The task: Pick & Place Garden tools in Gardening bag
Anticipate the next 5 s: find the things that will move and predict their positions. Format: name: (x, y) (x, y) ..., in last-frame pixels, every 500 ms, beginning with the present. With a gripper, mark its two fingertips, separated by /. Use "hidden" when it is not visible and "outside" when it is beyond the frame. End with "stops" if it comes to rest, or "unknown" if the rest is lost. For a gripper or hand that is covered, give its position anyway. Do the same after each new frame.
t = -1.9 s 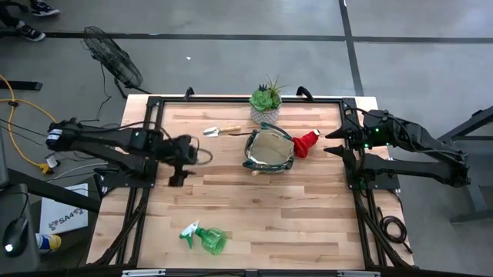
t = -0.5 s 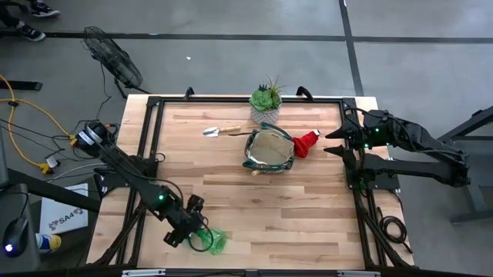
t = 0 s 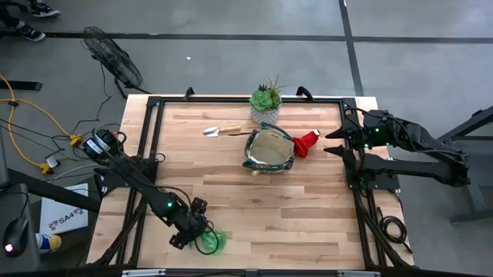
green spray bottle: (206, 239) (206, 238) (206, 237) (218, 201) (229, 165) (245, 155) (262, 152) (279, 148) (275, 150) (272, 151) (269, 153)
robot's left gripper: (203, 220)/(193, 238) (204, 223)/(196, 238) (200, 226)/(197, 233) (207, 213)/(204, 219) (222, 167)/(222, 174) (237, 128)/(238, 135) (261, 131)/(261, 138) (270, 139)/(269, 146) (262, 136)/(261, 143) (259, 135)/(258, 143) (259, 133)/(257, 146)

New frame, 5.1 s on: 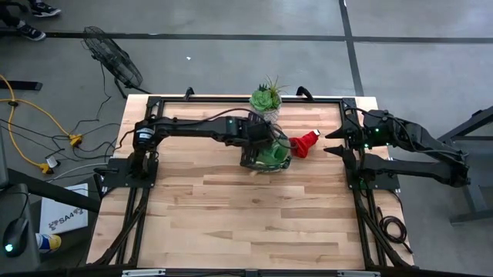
robot's left gripper: (260, 132)/(258, 145) (267, 149)/(267, 150) (274, 153)/(274, 153) (273, 159)/(273, 159) (274, 150)/(274, 150) (263, 139)/(263, 139) (250, 126)/(250, 126) (230, 122)/(230, 122) (216, 123)/(216, 123) (208, 125)/(208, 125) (208, 125)/(208, 125)
robot's right gripper: (323, 150)/(324, 138) (323, 150)/(324, 138) (323, 150)/(324, 138) (323, 150)/(324, 138) (323, 150)/(324, 138) (323, 147)/(325, 135) (323, 142)/(326, 130) (319, 140)/(324, 133) (307, 136)/(315, 129) (310, 135)/(320, 138) (307, 132)/(317, 138)

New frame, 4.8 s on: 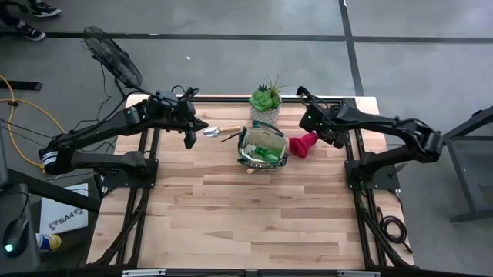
red glove: (304, 144) (302, 143) (300, 145) (300, 147) (299, 149) (301, 142) (285, 135) (268, 129) (261, 141) (260, 148) (260, 149)
robot's left gripper: (208, 125)/(208, 125) (207, 127)/(207, 127) (207, 130)/(207, 130) (207, 131)/(207, 131) (207, 131)/(207, 131) (207, 131)/(207, 131) (207, 132)/(207, 132) stops
robot's right gripper: (310, 132)/(321, 138) (306, 135)/(315, 142) (303, 136)/(312, 143) (300, 140)/(309, 146) (305, 144)/(306, 145) (308, 136)/(308, 136) (302, 100)/(302, 100) (268, 119)/(268, 118) (257, 133)/(257, 132) (257, 141)/(257, 140) (256, 145)/(256, 144)

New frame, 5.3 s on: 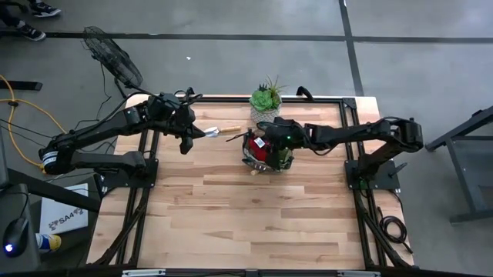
red glove: (260, 148) (260, 148) (261, 148) (261, 148) (261, 148) (261, 148) (261, 148) (260, 147) (258, 144) (254, 140) (251, 137)
green-trimmed gardening bag: (267, 149) (267, 149) (267, 149) (267, 149) (267, 149) (267, 149) (267, 149) (267, 149) (265, 147) (262, 143) (260, 140)
robot's left gripper: (205, 134)/(205, 134) (204, 135)/(204, 135) (204, 135)/(204, 135) (201, 141)/(201, 141) (198, 143)/(198, 143) (196, 145)/(196, 145) (194, 146)/(194, 146) (194, 147)/(194, 147) stops
robot's right gripper: (256, 147)/(258, 140) (261, 146)/(267, 139) (266, 148)/(270, 147) (267, 177)/(270, 168) (267, 159)/(276, 156) (265, 164)/(274, 168) (266, 174)/(275, 179) (272, 164)/(281, 169) (270, 160)/(278, 166) (268, 147)/(275, 154) (268, 143)/(275, 151)

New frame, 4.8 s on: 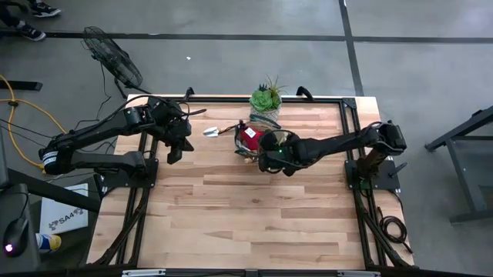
green spray bottle: hidden hidden hidden hidden (266, 172) (289, 167) (295, 162) stops
red glove: (251, 138) (251, 137) (251, 138) (251, 147) (260, 178) (288, 175) (299, 169) stops
green-trimmed gardening bag: (260, 141) (260, 140) (260, 141) (259, 148) (263, 175) (288, 171) (297, 166) stops
robot's left gripper: (193, 149)/(193, 149) (192, 150)/(192, 150) (192, 150)/(192, 150) (192, 151)/(192, 151) (193, 153)/(193, 153) (196, 151)/(196, 151) (198, 149)/(198, 149) (198, 149)/(198, 149) (198, 150)/(198, 150) (205, 136)/(205, 140) (222, 130)/(224, 137)
robot's right gripper: (267, 144)/(274, 151) (270, 146)/(277, 153) (275, 151)/(276, 151) (274, 164)/(274, 164) (284, 169)/(284, 169) (299, 149)/(299, 149) (307, 144)/(307, 144) (304, 148)/(306, 146) (304, 148)/(310, 140) (311, 140)/(318, 132) (324, 127)/(332, 119)

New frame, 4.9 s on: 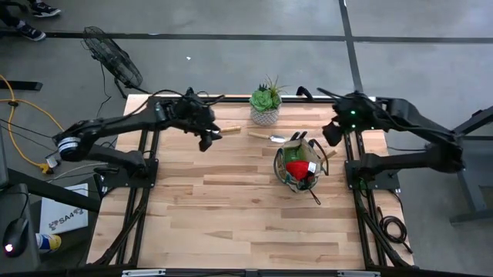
wooden-handled trowel: (221, 131) (221, 131) (221, 131) (221, 131) (221, 131) (221, 131) (221, 131) (221, 131) (221, 130) (221, 128) (236, 130)
robot's left gripper: (219, 130)/(221, 137) (229, 130)/(230, 138) (234, 118)/(235, 125) (234, 117)/(235, 124) (235, 123)/(235, 130) (234, 125)/(234, 132) (239, 124)/(239, 131) (238, 126)/(238, 133) (238, 127)/(238, 131) (237, 125)/(238, 127) (250, 118)/(250, 120)

